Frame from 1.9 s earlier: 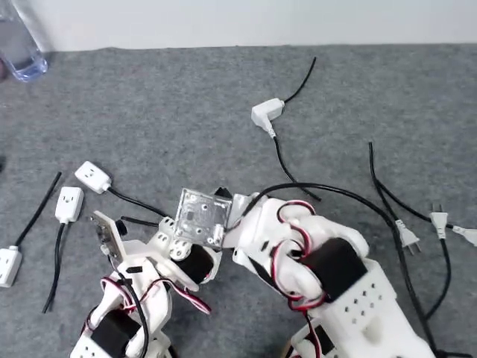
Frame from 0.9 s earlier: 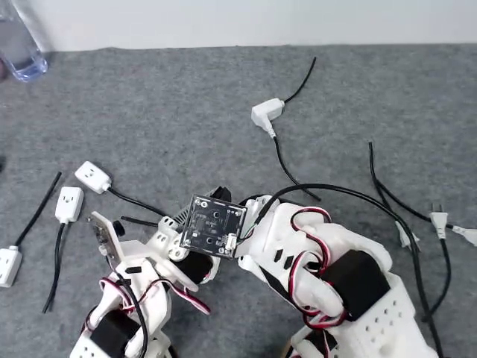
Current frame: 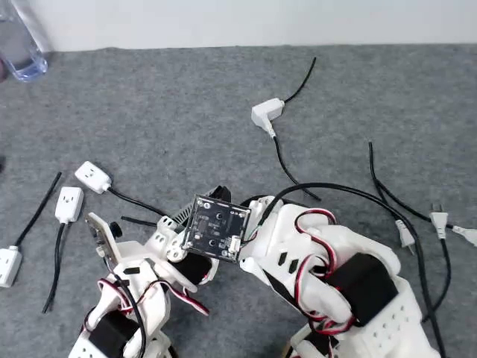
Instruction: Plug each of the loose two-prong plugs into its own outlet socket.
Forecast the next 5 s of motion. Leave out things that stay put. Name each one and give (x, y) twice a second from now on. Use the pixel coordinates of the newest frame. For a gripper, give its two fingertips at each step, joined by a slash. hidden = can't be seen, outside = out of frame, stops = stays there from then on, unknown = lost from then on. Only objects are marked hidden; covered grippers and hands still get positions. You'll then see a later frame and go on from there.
white two-prong plug: (233, 207) (233, 207) (233, 206) (233, 205) hidden (257, 183) (256, 189) (248, 196) (243, 198) stops
left gripper: (218, 186)/(227, 189) (218, 186)/(226, 189) (216, 185)/(225, 189) (202, 178)/(210, 181) (145, 179)/(152, 181) (95, 219)/(102, 220) (89, 243)/(97, 243) stops
right gripper: (235, 214)/(230, 201) (235, 214)/(230, 201) (235, 213)/(231, 200) (241, 212)/(239, 199) (255, 205)/(256, 192) (259, 192)/(257, 179) (258, 195)/(254, 183) (250, 202)/(246, 190) (245, 204)/(240, 192) stops

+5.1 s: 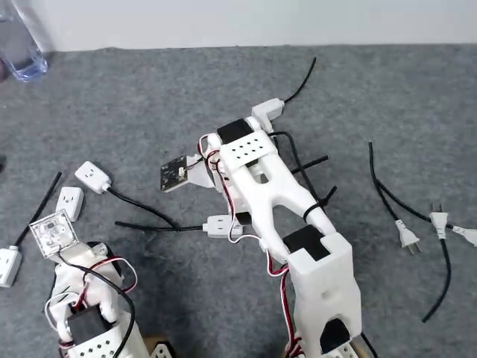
white outlet socket: (223, 226) (209, 232) (203, 235) stops
white two-prong plug: (241, 198) (226, 207) hidden hidden hidden hidden (265, 223) (261, 224) (262, 225) (263, 226) hidden
right gripper: (244, 204)/(239, 192) (229, 213)/(224, 201) (231, 226)/(223, 203) (246, 230)/(238, 205) (262, 232)/(255, 207) (272, 235)/(266, 210) (267, 235)/(261, 211) (259, 234)/(255, 212) (259, 233)/(256, 215) (262, 233)/(260, 219) (262, 234)/(261, 221)

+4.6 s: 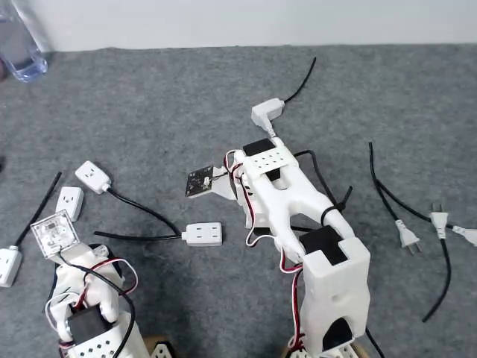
white two-prong plug: (264, 226) hidden hidden (261, 230) (254, 220) (259, 212) hidden hidden hidden hidden hidden
left gripper: (92, 246)/(99, 246) (92, 246)/(99, 246) (92, 246)/(99, 246) (99, 232)/(106, 232) (116, 194)/(123, 196) (156, 169)/(162, 171) (214, 186)/(220, 190) (230, 193)/(235, 198) (232, 194)/(237, 200) (231, 196)/(236, 201) (221, 191)/(227, 196)
right gripper: (262, 233)/(261, 219) (262, 234)/(261, 221) (262, 235)/(261, 222) (261, 236)/(261, 224) (252, 226)/(255, 214) (256, 218)/(262, 206) (257, 210)/(263, 198) (252, 216)/(257, 203) (248, 222)/(253, 209) stops

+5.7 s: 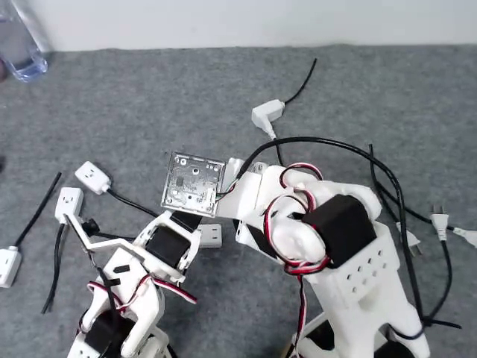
white two-prong plug: hidden hidden hidden (259, 210) (250, 194) (238, 193) (230, 194) (220, 198) (215, 200) (210, 202) (207, 203)
left gripper: (205, 182)/(212, 186) (207, 181)/(214, 185) (210, 183)/(217, 187) (176, 166)/(183, 169) (125, 211)/(133, 213) (108, 215)/(116, 217) (148, 181)/(155, 183) (172, 165)/(179, 168) (175, 166)/(182, 169) (178, 167)/(185, 170) (180, 168)/(187, 171)
right gripper: (249, 224)/(253, 211) (249, 222)/(253, 210) (247, 225)/(251, 212) (258, 217)/(261, 204) (250, 200)/(250, 188) (239, 199)/(238, 187) (230, 200)/(230, 188) (219, 204)/(221, 191) (215, 206)/(216, 193) (210, 208)/(210, 195) (207, 210)/(207, 196)

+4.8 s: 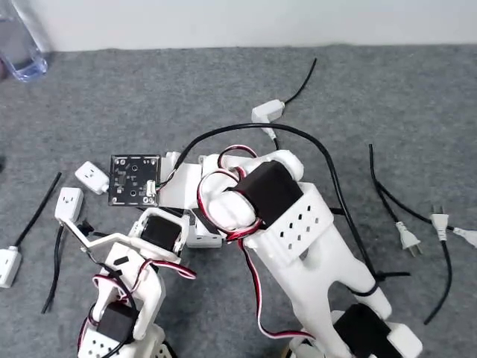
white two-prong plug: (207, 203) (207, 203) (206, 203) (206, 203) (206, 204) hidden hidden hidden (219, 195) (216, 196) (215, 202)
left gripper: (180, 168)/(187, 171) (180, 168)/(187, 171) (180, 168)/(186, 171) (182, 169)/(188, 172) (183, 170)/(190, 173) (185, 171)/(192, 174) (167, 180)/(174, 182) (118, 200)/(125, 202) (72, 220)/(80, 221) (66, 235)/(74, 234) (71, 239)/(78, 239)
right gripper: (207, 210)/(207, 196) (207, 210)/(207, 197) (206, 210)/(206, 196) (206, 210)/(206, 197) (206, 210)/(206, 197) (205, 210)/(206, 197) (208, 209)/(208, 195) (216, 204)/(215, 192) (220, 201)/(218, 189) (218, 202)/(214, 190) (217, 208)/(213, 196)

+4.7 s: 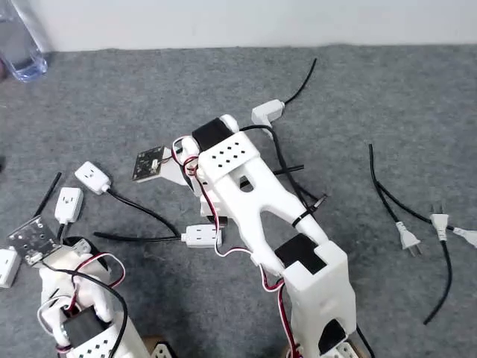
white two-prong plug: (217, 197) (214, 205) (213, 208) (210, 209) (205, 209) (210, 219) (247, 221) (256, 231) (251, 226) (248, 216) (248, 209)
left gripper: (71, 239)/(78, 239) (71, 239)/(78, 239) (72, 241)/(80, 240) (73, 242)/(81, 242) (73, 242)/(81, 242) (73, 242)/(81, 242) (90, 229)/(98, 230) (97, 234)/(104, 235) stops
right gripper: (219, 203)/(215, 191) (216, 211)/(212, 199) (216, 214)/(211, 202) (213, 216)/(209, 203) (209, 217)/(206, 204) (212, 225)/(212, 213) (246, 227)/(248, 215) (256, 238)/(257, 224) (253, 233)/(255, 220) (247, 222)/(250, 210) (247, 215)/(249, 203)

